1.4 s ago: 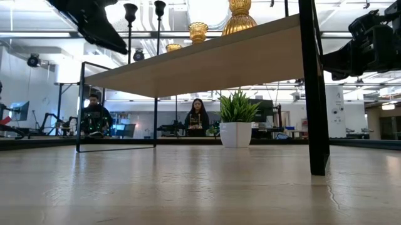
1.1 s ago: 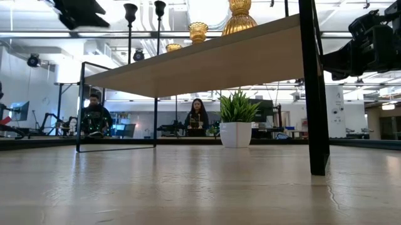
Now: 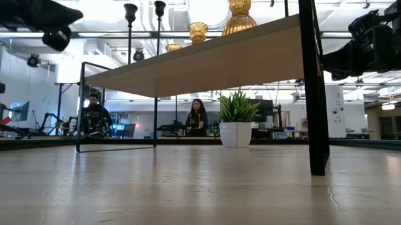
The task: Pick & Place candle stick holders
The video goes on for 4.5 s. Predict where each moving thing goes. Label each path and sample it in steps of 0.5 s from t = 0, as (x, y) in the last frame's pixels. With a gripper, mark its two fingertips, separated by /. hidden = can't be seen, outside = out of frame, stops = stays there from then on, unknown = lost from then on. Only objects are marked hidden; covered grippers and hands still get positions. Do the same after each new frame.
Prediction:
left gripper: (64, 48)/(83, 15) (69, 59)/(86, 26) (75, 71)/(90, 36) (80, 82)/(94, 47) stops

